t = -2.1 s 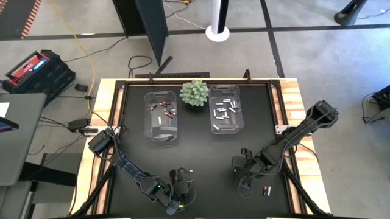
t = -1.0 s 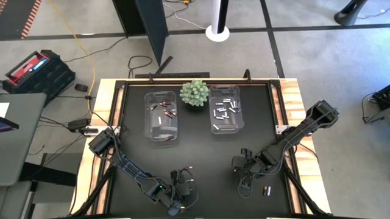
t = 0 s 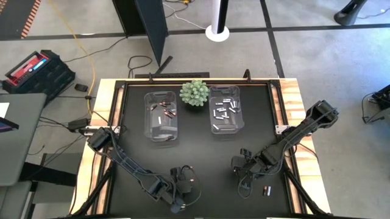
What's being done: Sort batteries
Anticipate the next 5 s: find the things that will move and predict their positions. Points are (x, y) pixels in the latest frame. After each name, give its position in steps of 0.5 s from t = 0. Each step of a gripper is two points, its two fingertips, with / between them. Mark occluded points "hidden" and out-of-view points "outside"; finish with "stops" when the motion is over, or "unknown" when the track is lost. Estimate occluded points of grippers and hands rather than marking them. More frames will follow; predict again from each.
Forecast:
left gripper: (182, 172)/(184, 175) (173, 145)/(175, 147) (165, 117)/(165, 119) (163, 112)/(162, 114) (166, 116)/(163, 118) (168, 116)/(164, 119) (169, 115)/(163, 120) (170, 111)/(161, 116) (172, 112)/(169, 118) (181, 135)/(181, 141) (192, 154)/(193, 160)
right gripper: (235, 167)/(233, 174) (230, 160)/(228, 167) (225, 153)/(223, 161) (220, 146)/(218, 153) (218, 142)/(216, 148) (218, 141)/(216, 148) (218, 141)/(216, 148) (218, 141)/(216, 148) (223, 148)/(221, 156) (229, 158)/(227, 165) (231, 162)/(229, 170)

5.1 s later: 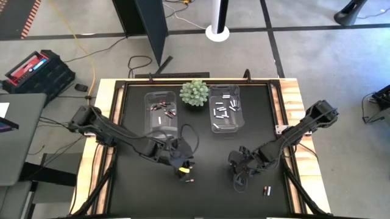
left gripper: (194, 157)/(195, 164) (202, 149)/(203, 160) (198, 154)/(199, 166) (190, 159)/(190, 170) (187, 159)/(186, 170) (191, 162)/(191, 172) (193, 162)/(193, 172) (193, 162)/(193, 172) (193, 164)/(193, 172) (194, 165)/(193, 169) (193, 165)/(193, 168)

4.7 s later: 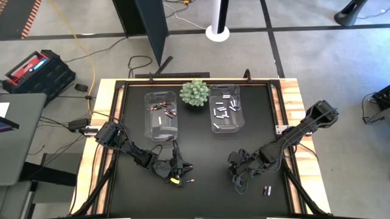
black and copper battery: (189, 167) (188, 167) hidden hidden hidden hidden hidden hidden hidden (155, 117) (155, 117)
left gripper: (194, 165)/(193, 168) (193, 165)/(193, 168) (182, 143)/(181, 145) (170, 120)/(170, 122) (164, 113)/(162, 115) (161, 116)/(160, 118) (162, 116)/(159, 118) (163, 115)/(158, 119) (163, 121)/(161, 127) (164, 128)/(163, 134) (173, 148)/(174, 155)
right gripper: (230, 165)/(229, 173) (230, 165)/(229, 173) (228, 161)/(226, 169) (226, 157)/(224, 165) (223, 152)/(220, 159) (219, 146)/(217, 154) (218, 144)/(216, 151) (218, 144)/(216, 151) (220, 150)/(218, 157) (222, 155)/(221, 162) (225, 161)/(223, 168)

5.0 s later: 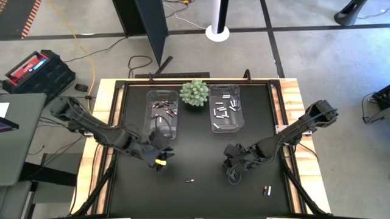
left gripper: (173, 148)/(174, 155) (180, 161)/(181, 167) (182, 166)/(182, 175) (183, 172)/(183, 184) (185, 178)/(183, 192) (194, 177)/(195, 189) (196, 179)/(197, 187) (197, 182)/(197, 185) (197, 182)/(197, 184) (186, 155)/(186, 158) (170, 123)/(169, 125)
right gripper: (225, 161)/(223, 168) (226, 164)/(224, 171) (227, 165)/(225, 172) (227, 166)/(225, 173) (228, 167)/(226, 174) (230, 168)/(228, 176) (230, 168)/(228, 176) (230, 168)/(228, 176) (230, 168)/(228, 176) (228, 167)/(226, 174) (225, 163)/(223, 170)

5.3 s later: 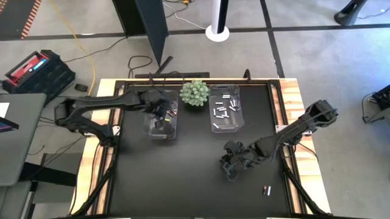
left gripper: (166, 115)/(164, 117) (168, 119)/(165, 121) (169, 121)/(166, 123) (170, 120)/(165, 123) (167, 115)/(160, 119) (171, 105)/(167, 111) (178, 115)/(177, 122) (181, 130)/(181, 136) (182, 138)/(182, 144) (181, 145)/(181, 151) (180, 146)/(180, 152)
right gripper: (222, 158)/(221, 165) (220, 152)/(218, 160) (218, 149)/(216, 156) (218, 148)/(216, 155) (218, 148)/(216, 155) (220, 151)/(219, 158) (239, 164)/(241, 172) (255, 180)/(260, 188) (259, 187)/(266, 194) stops

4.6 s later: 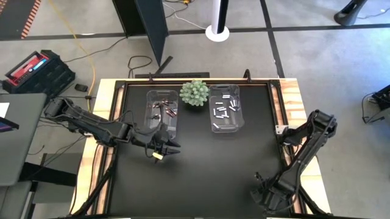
right gripper: (259, 190)/(267, 193) (260, 190)/(267, 193) (260, 190)/(267, 193) (260, 190)/(267, 193) (261, 190)/(267, 192) (262, 190)/(267, 192) (263, 190)/(266, 192) (258, 191)/(261, 192) (250, 190)/(253, 192) (240, 189)/(242, 191) (220, 173)/(222, 175)

